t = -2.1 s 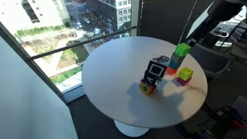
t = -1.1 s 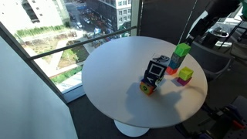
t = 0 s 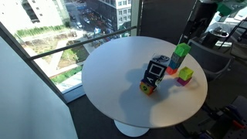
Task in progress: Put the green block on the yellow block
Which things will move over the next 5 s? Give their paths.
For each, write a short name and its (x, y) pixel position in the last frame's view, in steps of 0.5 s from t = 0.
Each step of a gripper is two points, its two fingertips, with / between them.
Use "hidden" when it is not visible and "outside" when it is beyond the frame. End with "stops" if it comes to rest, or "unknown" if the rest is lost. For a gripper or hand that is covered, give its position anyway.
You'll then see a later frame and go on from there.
green block: (183, 50) (183, 50) (183, 50) (183, 50) (183, 50) (183, 50) (184, 47) (188, 45) (192, 46) (196, 49) (199, 52)
gripper: (197, 37)/(186, 42) (196, 41)/(184, 45) (195, 42)/(182, 46) (192, 43)/(179, 46) (190, 44)/(178, 48) (187, 47)/(179, 49) (188, 44)/(181, 46) (192, 40)/(185, 43) (197, 43)/(190, 46) (203, 45)/(196, 49) (203, 46)/(196, 50)

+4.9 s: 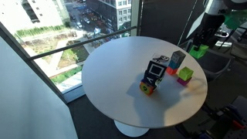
green block: (199, 51) (198, 54) (197, 58) (197, 61) (197, 63) (195, 64) (194, 65) (192, 66) (191, 67) stops
gripper: (203, 46)/(196, 50) (202, 47)/(196, 51) (201, 53)/(194, 57) (201, 57)/(195, 61) (201, 59)/(195, 63) (199, 60)/(193, 64) (197, 61)/(191, 65) (196, 62)/(190, 66) (195, 62)/(189, 66) (195, 63)/(188, 67) (197, 61)/(186, 67)

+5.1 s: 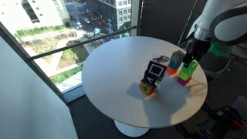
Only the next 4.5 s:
gripper: (197, 61)/(186, 67) (197, 59)/(186, 65) (202, 56)/(190, 62) (212, 52)/(200, 58) (223, 47)/(211, 54) (230, 41)/(217, 48) (233, 35)/(221, 41) (234, 34)/(225, 40) (235, 33)/(227, 39) (235, 32)/(227, 38)

